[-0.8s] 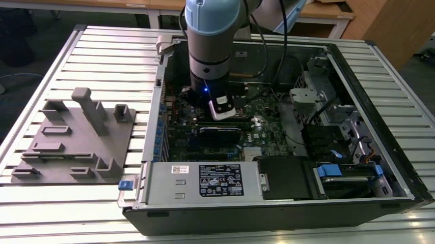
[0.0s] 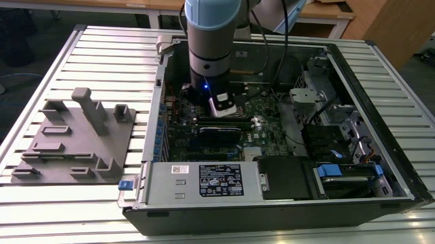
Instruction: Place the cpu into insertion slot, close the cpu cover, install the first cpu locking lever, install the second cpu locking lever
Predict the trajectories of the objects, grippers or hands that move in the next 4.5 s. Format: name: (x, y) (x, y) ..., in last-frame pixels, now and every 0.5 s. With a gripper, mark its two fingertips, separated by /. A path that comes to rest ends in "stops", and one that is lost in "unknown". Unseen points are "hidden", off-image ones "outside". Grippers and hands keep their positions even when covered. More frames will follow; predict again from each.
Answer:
metal cpu cover: hidden hidden hidden (215, 102) (218, 103) (221, 104) (224, 105) stops
gripper: (208, 114)/(207, 114) (208, 111)/(208, 111) (208, 110)/(208, 110) (211, 110)/(211, 110) (218, 110)/(217, 110) (224, 111)/(224, 111) (227, 110)/(226, 110) (227, 107)/(226, 107) stops

